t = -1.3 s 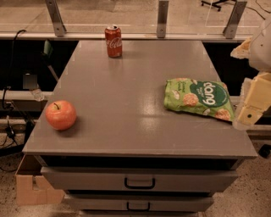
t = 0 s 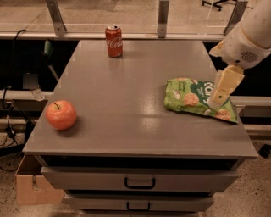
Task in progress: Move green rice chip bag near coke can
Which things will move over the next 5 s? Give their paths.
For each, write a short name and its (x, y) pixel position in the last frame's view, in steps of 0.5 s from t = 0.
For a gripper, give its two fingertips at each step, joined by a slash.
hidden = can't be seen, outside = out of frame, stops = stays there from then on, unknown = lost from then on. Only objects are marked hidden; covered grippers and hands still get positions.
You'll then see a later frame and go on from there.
green rice chip bag: (199, 99) (199, 99) (199, 99) (201, 95) (205, 84) (200, 74) (196, 64) (176, 57) (159, 54) (148, 52) (146, 52)
robot gripper: (213, 106)/(210, 53) (206, 112)/(203, 65) (199, 114)/(197, 77) (197, 103)/(195, 81) (201, 82)/(200, 75) (197, 70)/(196, 64) (193, 59)/(192, 54) (174, 53)/(173, 48) (156, 50)/(156, 45) (145, 48)/(145, 44) (143, 49)/(143, 44)

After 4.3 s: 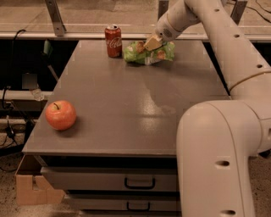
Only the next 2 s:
robot gripper: (146, 48)/(146, 44) (144, 49)/(144, 44) (145, 49)/(146, 42) (147, 50)/(150, 38) (149, 51)/(154, 34)

